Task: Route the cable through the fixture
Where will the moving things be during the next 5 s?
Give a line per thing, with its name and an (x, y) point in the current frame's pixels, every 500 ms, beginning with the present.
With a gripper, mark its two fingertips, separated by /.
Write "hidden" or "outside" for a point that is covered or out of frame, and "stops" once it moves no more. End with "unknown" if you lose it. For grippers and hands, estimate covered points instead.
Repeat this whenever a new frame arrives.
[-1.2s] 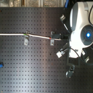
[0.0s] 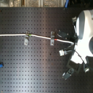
white cable with green and red marks: (42, 37) (42, 37) (42, 36) (43, 37) (44, 37) (45, 38) (43, 37) (42, 36) (42, 36) (44, 36) (44, 36)
robot's right gripper: (75, 46)/(75, 45) (75, 40)/(75, 39) (74, 40)/(74, 39) (77, 44)/(78, 43) (82, 47)/(82, 46) (84, 49)/(85, 49) (77, 48)/(78, 47) (73, 46)/(74, 46) (77, 43)/(77, 43) (81, 42)/(82, 41) (79, 40)/(80, 39)

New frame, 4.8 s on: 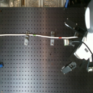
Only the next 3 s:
white cable with green and red marks: (44, 37) (44, 36) (44, 36) (46, 36) (47, 36) (46, 37) (45, 37)
robot's right gripper: (80, 41)/(81, 40) (78, 39)/(79, 38) (79, 40)/(80, 39) (84, 38)/(85, 38) (85, 35)/(86, 34) (80, 33)/(80, 32) (72, 31)/(73, 31)

